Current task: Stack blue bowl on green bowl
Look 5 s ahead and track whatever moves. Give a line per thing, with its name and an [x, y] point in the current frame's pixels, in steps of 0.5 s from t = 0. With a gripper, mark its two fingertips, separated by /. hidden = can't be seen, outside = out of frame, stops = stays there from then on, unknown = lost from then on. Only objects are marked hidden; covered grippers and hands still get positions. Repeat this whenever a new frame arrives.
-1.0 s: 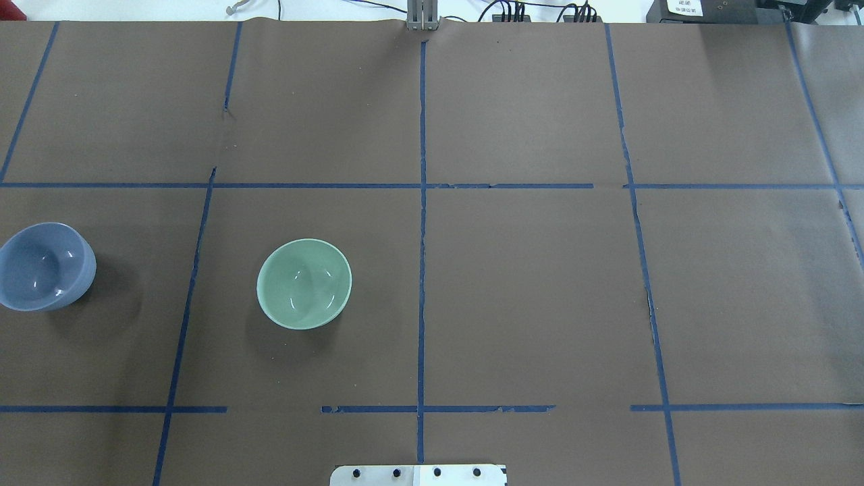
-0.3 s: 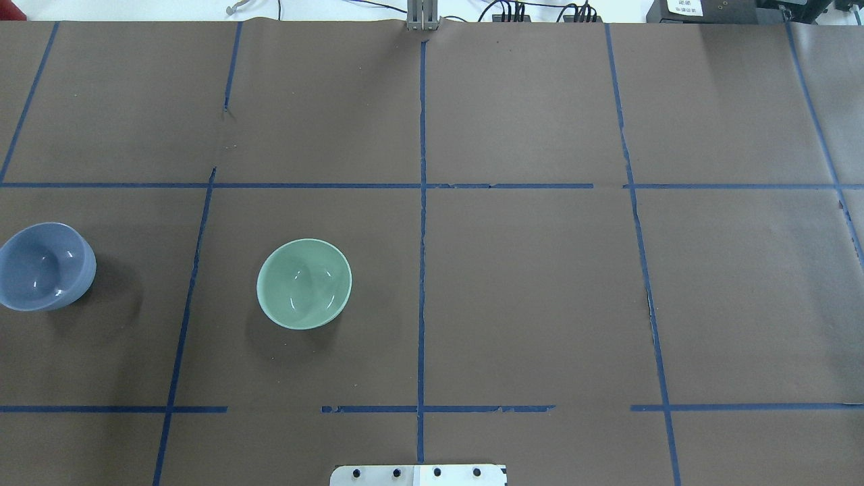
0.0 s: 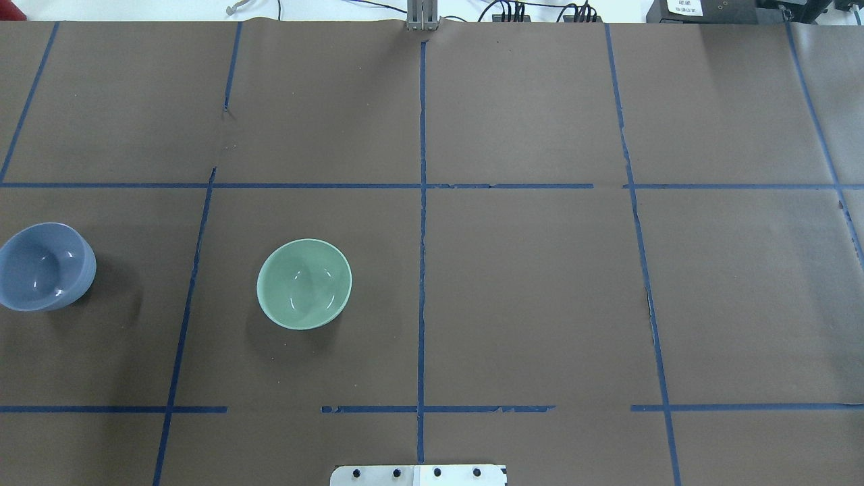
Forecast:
blue bowl: [46, 267] [46, 267] [54, 260] [84, 236] [113, 211] [168, 208] [258, 233] [295, 262] [300, 278] stops
black robot gripper: outside outside [33, 249]/[15, 249] [53, 231]/[38, 230] [73, 213]/[62, 212] [125, 216]/[116, 215] [219, 248]/[211, 246] [262, 266]/[253, 264] [274, 274]/[257, 269] [281, 273]/[261, 267] outside

